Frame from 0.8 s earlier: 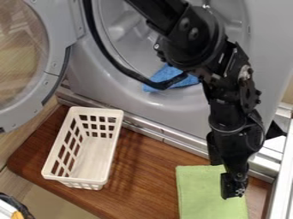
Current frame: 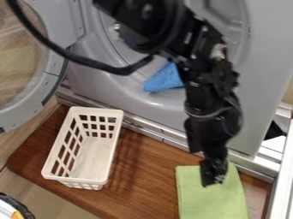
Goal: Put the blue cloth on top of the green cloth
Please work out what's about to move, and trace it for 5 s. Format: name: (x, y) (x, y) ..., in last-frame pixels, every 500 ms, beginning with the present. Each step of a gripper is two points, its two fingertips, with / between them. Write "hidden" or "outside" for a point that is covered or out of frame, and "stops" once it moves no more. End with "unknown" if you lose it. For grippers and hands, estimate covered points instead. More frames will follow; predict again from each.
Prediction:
blue cloth: (185, 71) (185, 71) (185, 71) (185, 71) (183, 72) (177, 77) (175, 84) (178, 111) (170, 157) (161, 196) (166, 197)
black robot gripper: (213, 183)/(195, 150) (192, 131)/(172, 106) (175, 97)/(156, 75) (174, 78)/(156, 57) (178, 80)/(164, 65) (181, 87)/(171, 81) (180, 93)/(171, 89) (186, 124)/(177, 119) (178, 172)/(168, 166) (170, 211)/(159, 202) (182, 212)/(164, 190)

